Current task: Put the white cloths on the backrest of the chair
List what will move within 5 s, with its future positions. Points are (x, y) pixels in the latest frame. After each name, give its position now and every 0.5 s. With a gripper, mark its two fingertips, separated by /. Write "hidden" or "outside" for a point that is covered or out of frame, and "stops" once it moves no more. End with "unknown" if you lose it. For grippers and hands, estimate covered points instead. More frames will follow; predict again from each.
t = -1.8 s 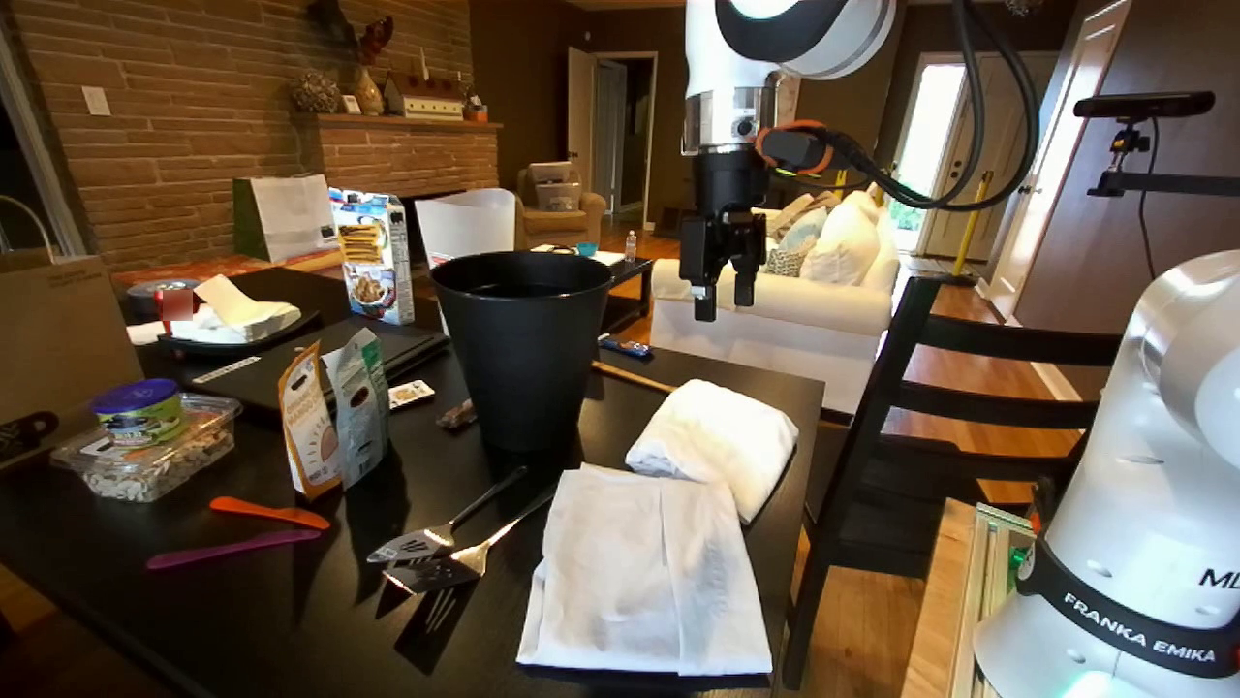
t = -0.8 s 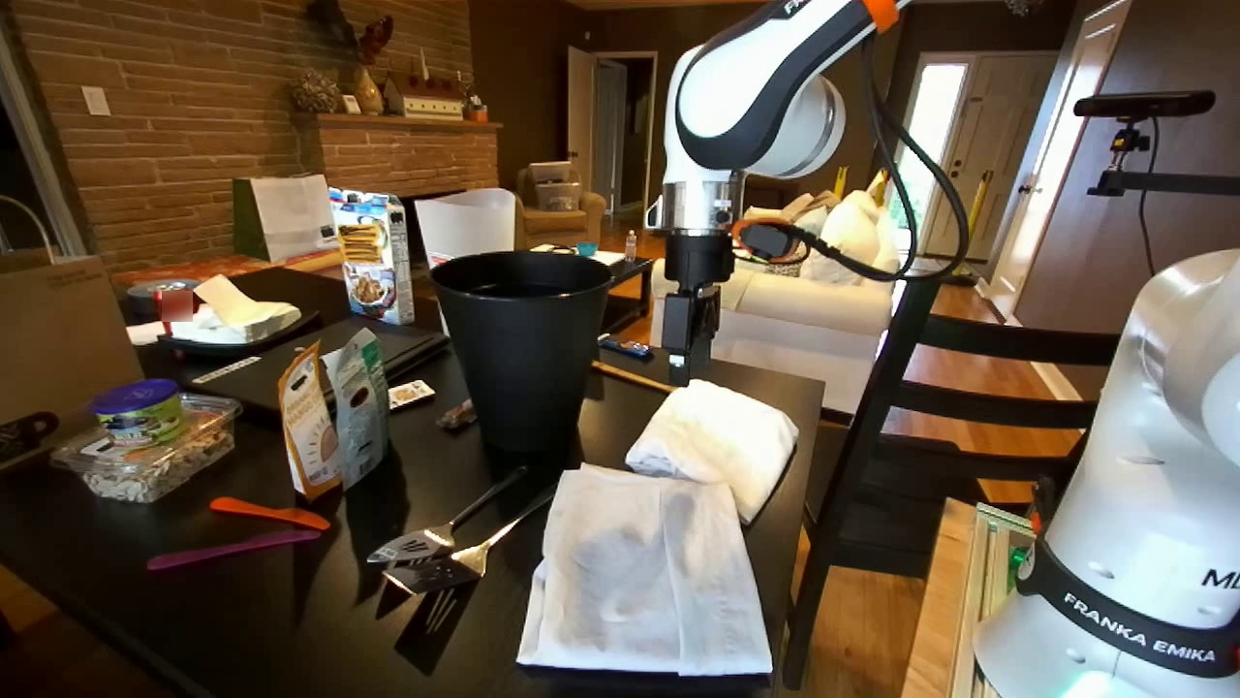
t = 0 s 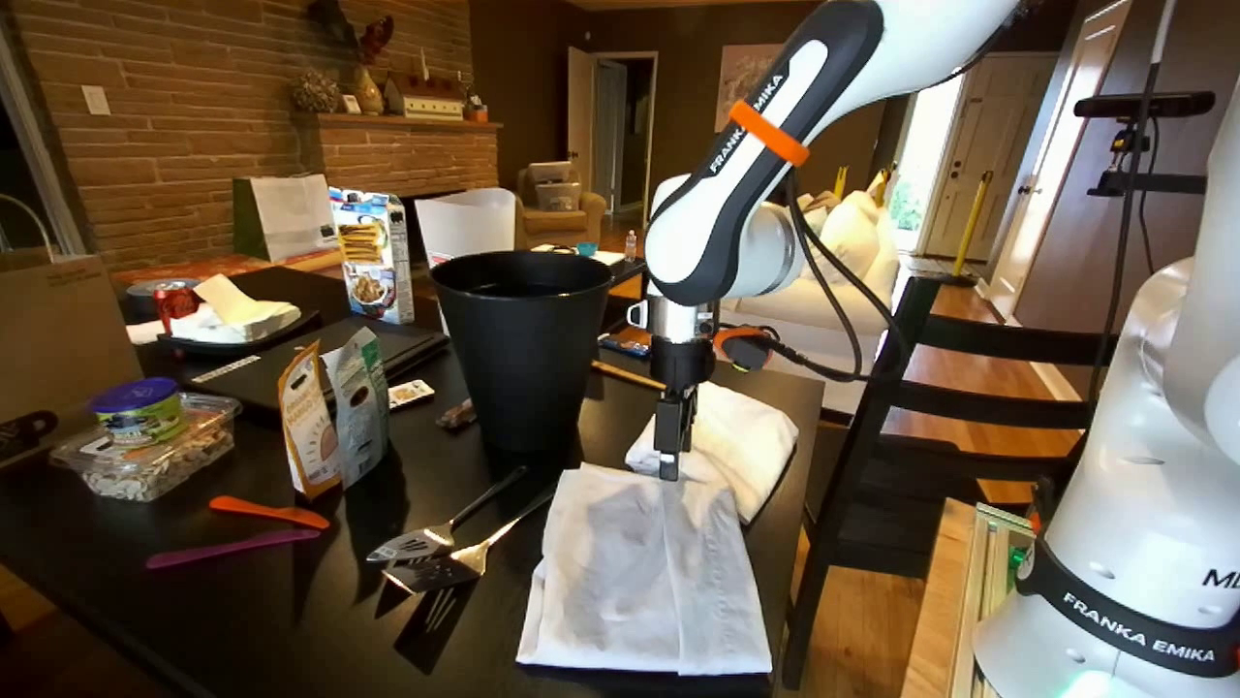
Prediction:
flat folded white cloth: (645, 572) (644, 574) (643, 576) (671, 551) (704, 523) (736, 490) (763, 414) (779, 383) (808, 363) (875, 317) (917, 301)
gripper: (684, 450)/(671, 477) (678, 477)/(666, 508) (680, 501)/(673, 520) (683, 517)/(681, 520) (711, 476)/(709, 479) (738, 404)/(736, 406) (765, 331)/(764, 332) (777, 304)/(776, 305) (803, 296)/(803, 297) (875, 237)/(876, 237) (924, 218)/(925, 219)

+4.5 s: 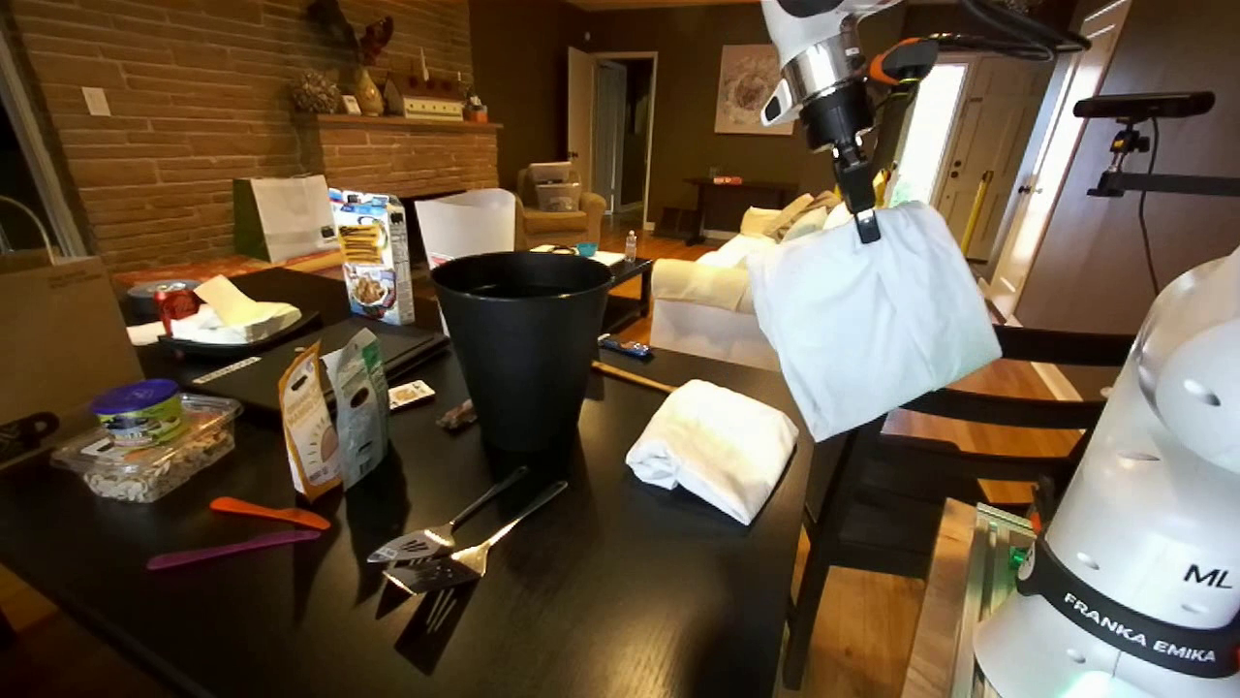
flat folded white cloth: (872, 318) (914, 302) (945, 292) (988, 282) (1021, 284) (1014, 302) (1013, 314) (1022, 321) (1025, 326) (1022, 329) (1019, 339)
gripper: (870, 240)/(871, 240) (924, 218)/(925, 219) (929, 219)/(930, 219) (983, 198)/(984, 199) (1032, 205)/(1033, 206) (1023, 227)/(1024, 228) (1024, 250)/(1023, 251) (1040, 258)/(1037, 260) (1036, 265)/(1033, 267) (1028, 271)/(1025, 273) (1022, 275)/(1017, 279)

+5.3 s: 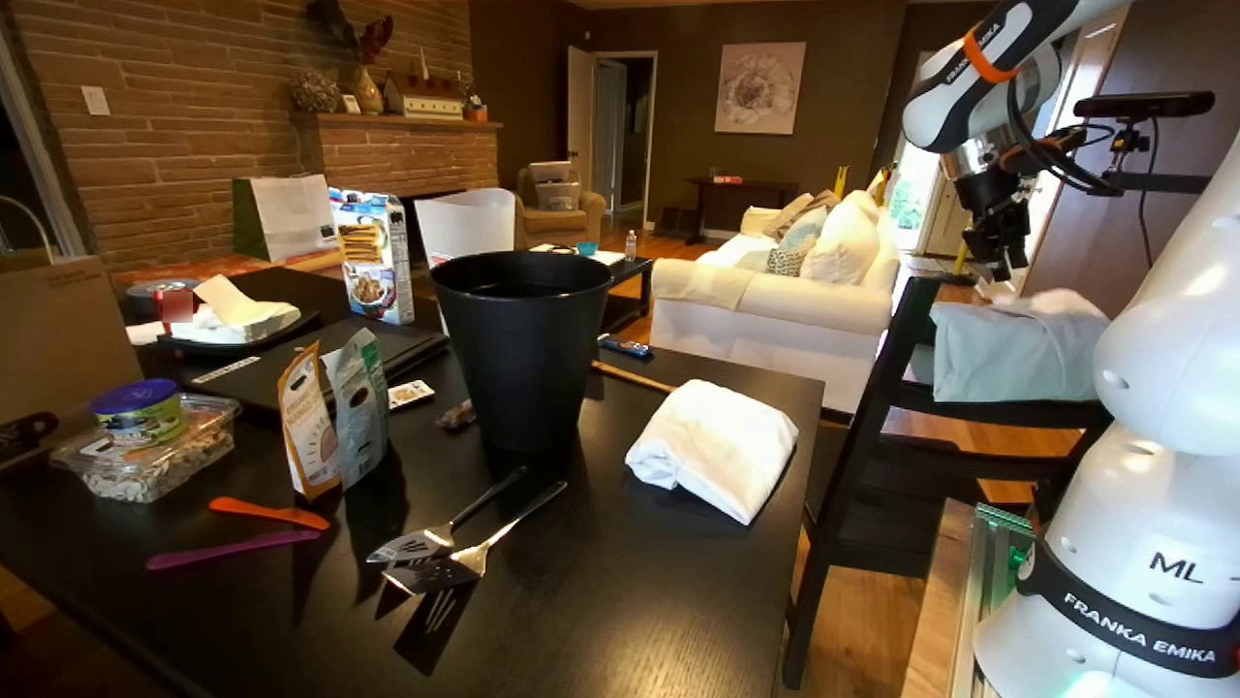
flat folded white cloth: (1017, 351) (973, 417) (913, 504) stops
gripper: (1021, 264)/(1006, 276) (1014, 238)/(986, 261) (1001, 218)/(974, 241) (988, 203)/(961, 224) (930, 205)/(907, 216) (882, 249)/(874, 263) (871, 282)/(874, 298) (861, 316)/(863, 337) (783, 354)/(780, 385) (726, 403)/(719, 444) (727, 450)/(721, 498)

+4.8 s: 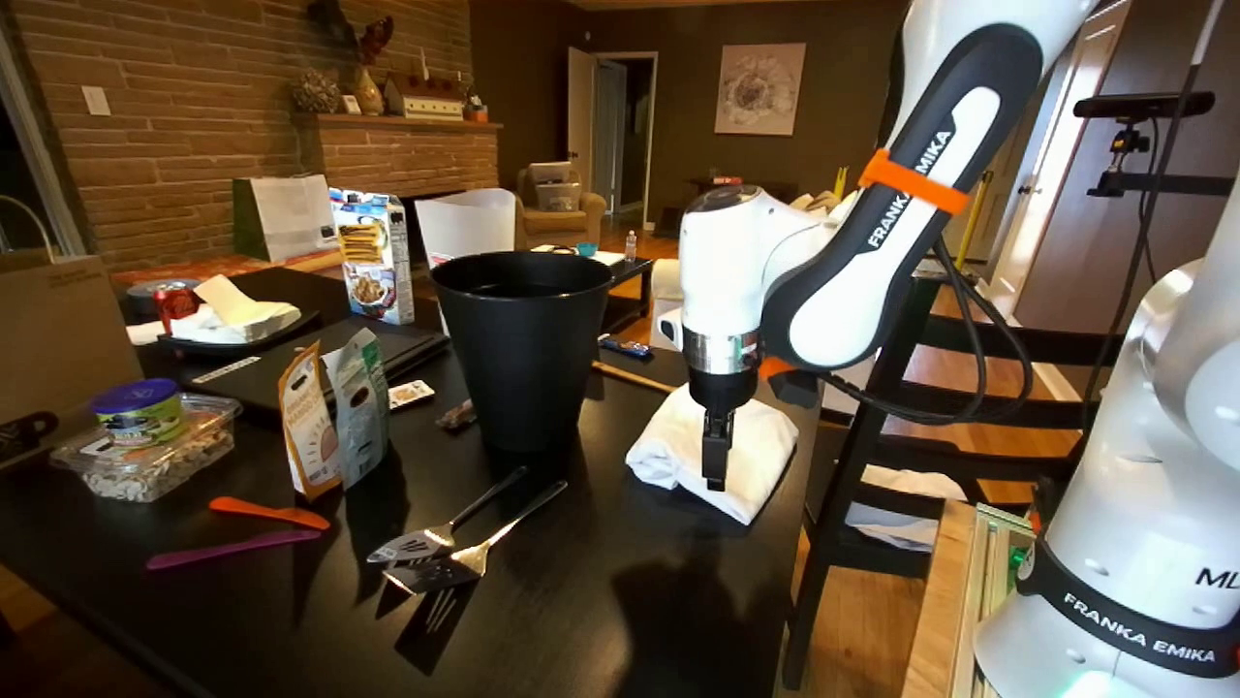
gripper: (721, 437)/(715, 483) (734, 457)/(729, 507) (742, 459)/(737, 509) (751, 480)/(747, 510) (747, 497)/(745, 510) (741, 484)/(732, 521) (744, 487)/(726, 530) (731, 489)/(708, 530) (720, 487)/(693, 527) (727, 497)/(708, 532) (734, 508)/(729, 520)

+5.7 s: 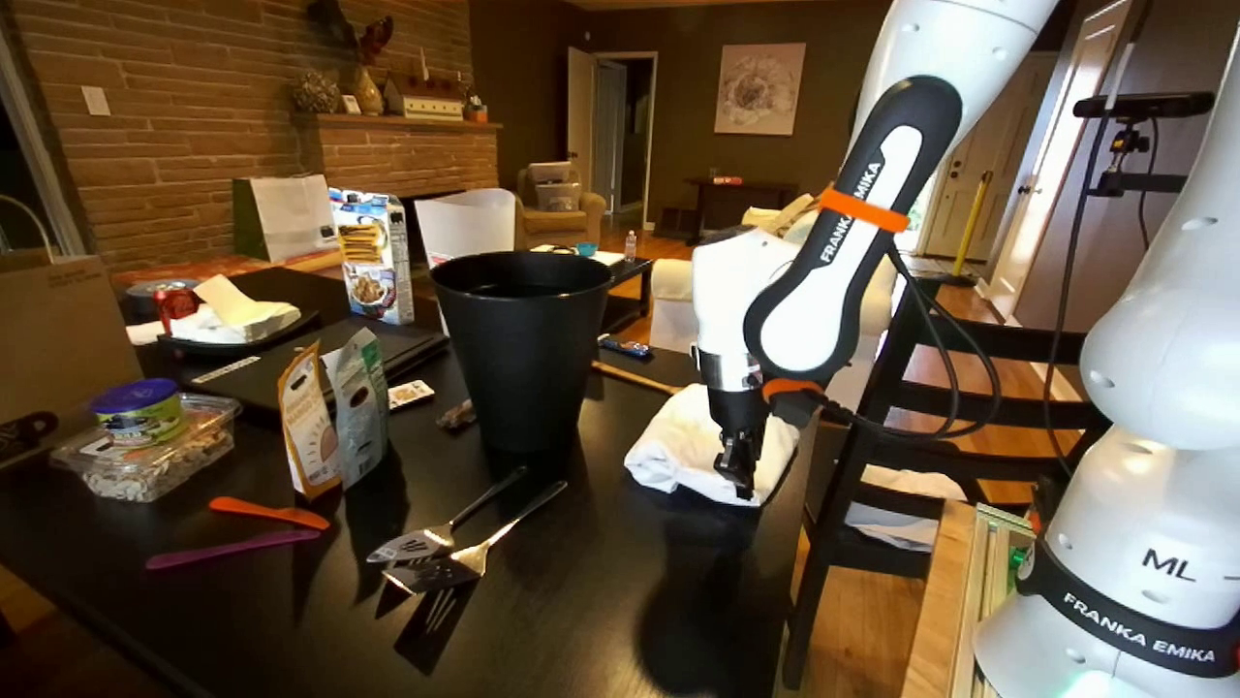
thick folded white cloth: (711, 446) (726, 441) (796, 428) (857, 396) (840, 397) (861, 376) (909, 339) (956, 303) (973, 298) (989, 294) (1009, 290)
gripper: (745, 493)/(745, 494) (775, 431)/(775, 432) (846, 312)/(845, 312) (880, 231)/(880, 231) (878, 239)/(878, 239) (891, 193)/(892, 194) (962, 135)/(963, 134) (1004, 122)/(1005, 122) (1003, 125)/(1005, 124) (1019, 123)/(1021, 123) (1058, 112)/(1060, 111)

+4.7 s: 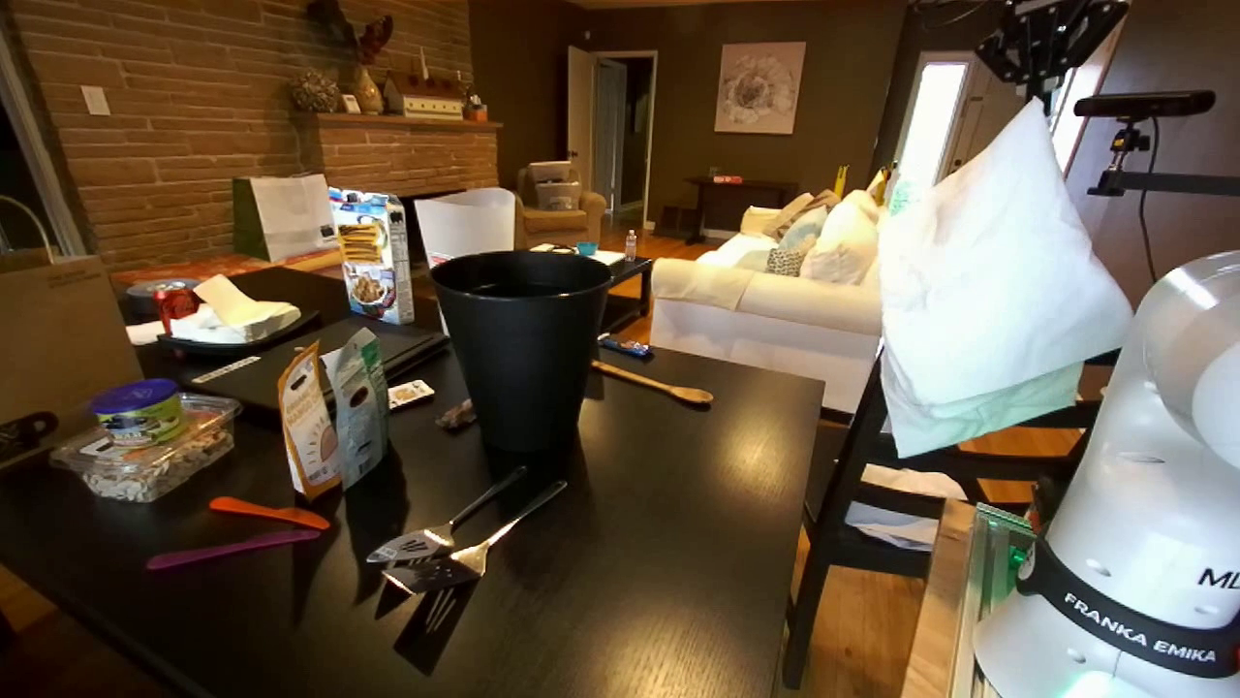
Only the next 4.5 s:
thick folded white cloth: (996, 293) (1021, 288) (1043, 286) (1045, 306) (1031, 326) (1025, 332) (1023, 332) (1022, 332) (1019, 342) (1017, 361)
gripper: (1035, 118)/(1037, 117) (1080, 111)/(1082, 111) (1109, 121)/(1112, 121) (1095, 153)/(1097, 153) (1071, 181)/(1073, 181) (1049, 201)/(1050, 201) (1015, 208)/(1015, 208) (1002, 201)/(1002, 202) (1001, 206)/(1002, 207) (994, 198)/(1001, 209)

